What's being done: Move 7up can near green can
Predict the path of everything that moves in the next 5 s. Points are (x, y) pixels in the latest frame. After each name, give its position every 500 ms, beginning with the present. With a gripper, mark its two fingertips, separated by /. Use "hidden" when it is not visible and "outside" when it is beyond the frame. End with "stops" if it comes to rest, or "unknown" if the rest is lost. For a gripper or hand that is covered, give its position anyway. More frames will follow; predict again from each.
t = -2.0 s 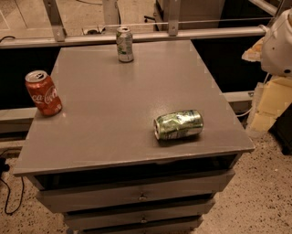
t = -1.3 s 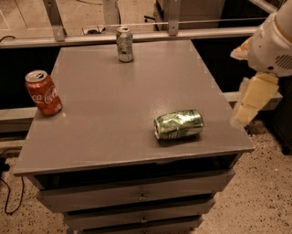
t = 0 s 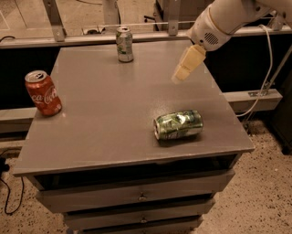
white and green 7up can: (125, 44) (125, 44) (125, 44) (125, 44) (125, 44) (125, 44) (125, 44) (125, 44) (127, 43) (132, 40) (139, 38)
robot gripper: (174, 81)/(187, 34) (160, 76)/(174, 34) (146, 71)/(161, 35) (133, 66)/(149, 36) (124, 61)/(138, 35) (117, 54)/(131, 33) (112, 48)/(126, 30) (112, 46)/(122, 34) (117, 43)/(123, 35) (121, 41)/(128, 32) (128, 40)/(135, 31)

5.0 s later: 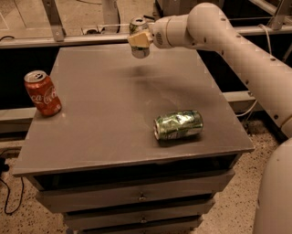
white and green 7up can: (139, 38) (138, 40) (142, 41) (149, 45) (156, 55) (162, 65) (167, 76) (169, 82) (170, 89) (173, 90) (173, 90)
robot gripper: (128, 40)/(135, 31) (127, 41)/(134, 32) (130, 43)/(138, 34) (135, 48)/(144, 38) (142, 59)/(151, 47) (149, 70)/(158, 56) (154, 80)/(163, 66) (154, 86)/(164, 72) (154, 92)/(164, 77) (151, 100)/(173, 71) (157, 96)/(188, 61)

